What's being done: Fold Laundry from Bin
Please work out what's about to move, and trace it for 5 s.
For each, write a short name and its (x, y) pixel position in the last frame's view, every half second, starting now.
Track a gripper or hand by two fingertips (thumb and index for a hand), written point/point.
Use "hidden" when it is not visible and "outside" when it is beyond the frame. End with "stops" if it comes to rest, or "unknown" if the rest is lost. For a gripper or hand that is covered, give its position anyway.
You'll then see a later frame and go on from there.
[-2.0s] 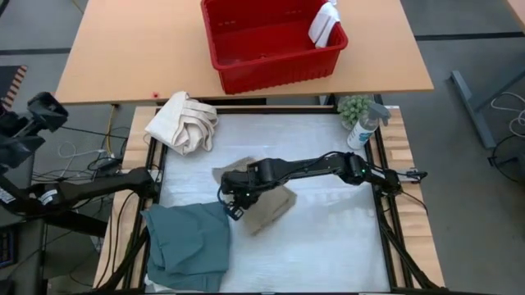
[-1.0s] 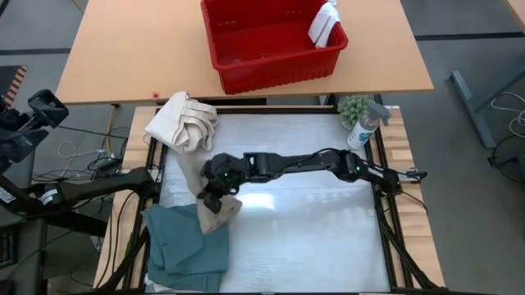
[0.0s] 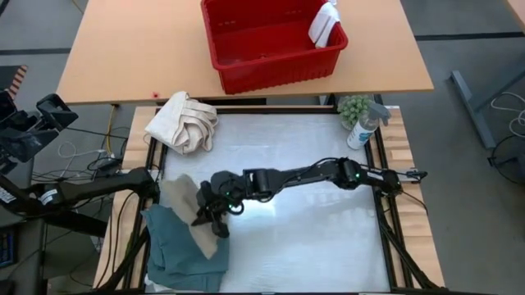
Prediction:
folded khaki shorts: (191, 216) (189, 228) (186, 238) (184, 242) stops
robot's left gripper: (79, 113)/(59, 127) (79, 113)/(59, 128) (85, 116)/(68, 132) (126, 139)/(125, 151) (167, 152)/(161, 160) (190, 169)/(188, 172) (209, 224)/(209, 224) (190, 208)/(190, 208) (173, 173)/(173, 173) (189, 188)/(189, 188) (188, 236)/(188, 236)
robot's right gripper: (192, 225)/(191, 223) (196, 251)/(195, 250) (199, 267)/(194, 256) (192, 238)/(190, 224) (258, 200)/(257, 188) (324, 183)/(323, 172) (353, 173)/(352, 163) (393, 128)/(392, 120) (376, 140)/(376, 138) (361, 163)/(361, 161) (353, 171)/(352, 171)

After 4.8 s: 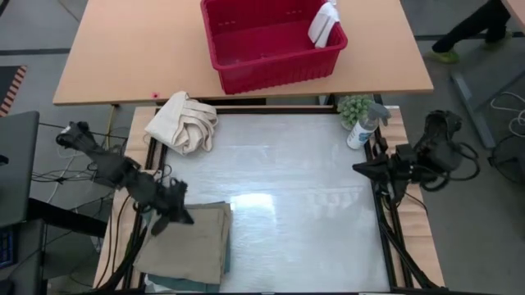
hand on the left: outside outside outside outside outside outside outside outside (250, 275)/(235, 256) (256, 242)/(241, 224) (238, 249)/(225, 227)
hand on the right: outside outside outside outside outside outside outside outside (390, 289)/(419, 272) (368, 277)/(398, 253) (363, 277)/(392, 252)
robot's left gripper: (194, 222)/(194, 222) (181, 248)/(181, 248) (180, 261)/(180, 261) (177, 263)/(177, 263) (178, 170)/(178, 170) (142, 88)/(145, 91) (136, 39)/(145, 45) (233, 8)/(239, 15) (265, 11)/(268, 14) (264, 39)/(267, 41) (247, 50)/(250, 52)
robot's right gripper: (353, 170)/(353, 170) (352, 169)/(352, 169) (352, 166)/(352, 166) (352, 165)/(352, 165) (350, 156)/(350, 155) (359, 97)/(366, 91) (380, 37)/(396, 32) (349, 18)/(362, 10) (330, 35)/(339, 28) (324, 45)/(332, 38) (319, 52)/(326, 44)

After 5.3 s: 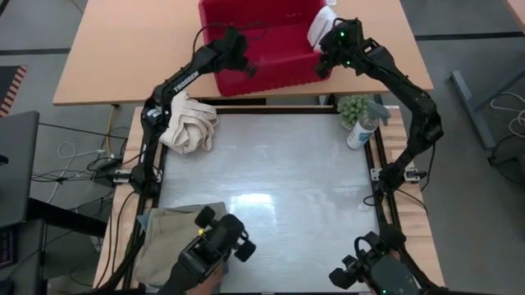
red plastic bin: (269, 43) (263, 47) (259, 49) (259, 49) (260, 51) stops
small white shorts: (322, 28) (319, 39) (317, 45) (316, 45) (315, 45) (314, 42) (309, 39) (295, 94) (287, 165) (293, 202) (297, 224)
hand on the left: (228, 256)/(215, 233) (217, 260)/(202, 237) (210, 261)/(194, 239) (210, 261)/(194, 239) (210, 261)/(194, 238) (210, 260)/(194, 237) (207, 270)/(188, 244) outside outside outside outside
hand on the right: (363, 278)/(391, 252) (350, 236)/(377, 219) (342, 209)/(370, 198) (342, 210)/(369, 199) (346, 212)/(364, 202) (354, 209)/(364, 202) (367, 249)/(377, 242) outside outside outside outside
robot's left gripper: (241, 64)/(244, 66) (217, 70)/(220, 73) (214, 69)/(216, 72) (216, 69)/(219, 71) (217, 68)/(219, 71) (217, 68)/(219, 70) (220, 57)/(223, 59) (226, 48)/(228, 51) (228, 100)/(227, 104) (223, 176)/(219, 180) (204, 227)/(200, 233)
robot's right gripper: (319, 54)/(326, 47) (318, 37)/(326, 32) (319, 28)/(332, 25) (318, 38)/(331, 35) (319, 42)/(325, 41) (322, 23)/(323, 23) (319, 7)/(320, 7) (304, 78)/(304, 78) (287, 163)/(287, 163) (287, 211)/(282, 201) (307, 237)/(302, 223)

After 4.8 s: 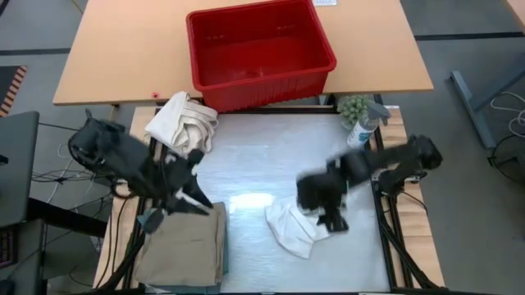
small white shorts: (297, 225) (296, 224) (295, 223) (294, 222) (288, 217) (279, 207) (272, 181) (270, 157) (289, 122) (292, 108) (291, 99)
robot's left gripper: (211, 208)/(208, 214) (200, 231)/(196, 238) (200, 231)/(196, 237) (200, 230)/(196, 237) (206, 218)/(203, 224) (229, 191)/(227, 203) (247, 185)/(246, 198) (245, 176)/(247, 188) (242, 152)/(245, 163) (280, 156)/(280, 168) (249, 117)/(253, 128)
robot's right gripper: (319, 226)/(313, 213) (309, 250)/(303, 237) (305, 262)/(297, 251) (296, 255)/(295, 253) (290, 231)/(290, 231) (288, 190)/(288, 189) (282, 164)/(282, 163) (278, 126)/(278, 125) (297, 90)/(297, 89) (309, 73)/(309, 73) (337, 56)/(337, 55)

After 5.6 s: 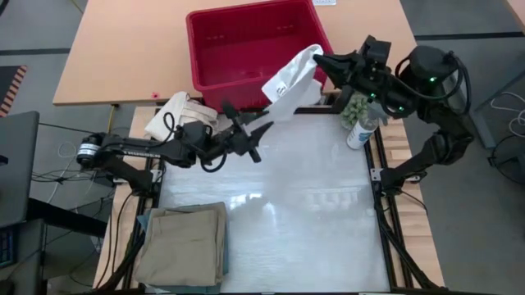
small white shorts: (290, 89) (303, 91) (299, 97) (296, 101) (293, 105) (288, 110) (278, 117) (265, 118) (262, 143) (269, 177) (277, 210)
robot's left gripper: (269, 113)/(273, 122) (261, 109)/(266, 117) (261, 103)/(266, 112) (267, 106)/(271, 114) (270, 106)/(274, 114) (269, 110)/(274, 117) (262, 100)/(264, 102) (238, 94)/(238, 94) (236, 129)/(236, 129) (248, 187)/(248, 187) (254, 196)/(254, 196)
robot's right gripper: (315, 55)/(315, 54) (315, 52)/(316, 51) (310, 59)/(310, 58) (308, 62)/(308, 61) (295, 69)/(295, 69) (297, 65)/(298, 65) (281, 81)/(281, 81) (288, 98)/(288, 98) (299, 115)/(299, 115) (298, 183)/(298, 182) (300, 184)/(300, 184)

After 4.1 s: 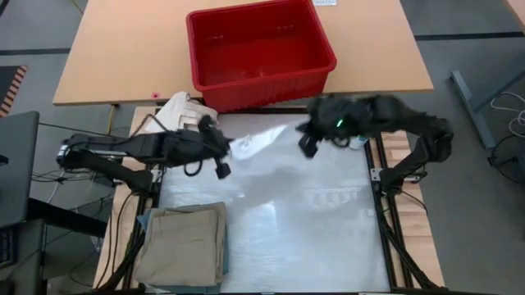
small white shorts: (262, 150) (271, 183) (278, 207) (279, 193) (278, 187) stops
robot's left gripper: (239, 140)/(239, 140) (248, 189)/(248, 189) (256, 194)/(256, 194) (265, 168)/(265, 168) (259, 150)/(264, 155) (250, 143)/(256, 149) (245, 151)/(250, 158) (243, 160)/(251, 164) (252, 163)/(259, 167) (255, 162)/(261, 167) (255, 160)/(262, 165)
robot's right gripper: (297, 129)/(297, 129) (299, 187)/(299, 187) (301, 181)/(301, 181) (303, 163)/(303, 163) (305, 155)/(310, 152) (297, 159)/(304, 152) (294, 179)/(298, 171) (296, 187)/(300, 179) (307, 174)/(315, 172) (310, 176)/(318, 175) (311, 178)/(315, 177)

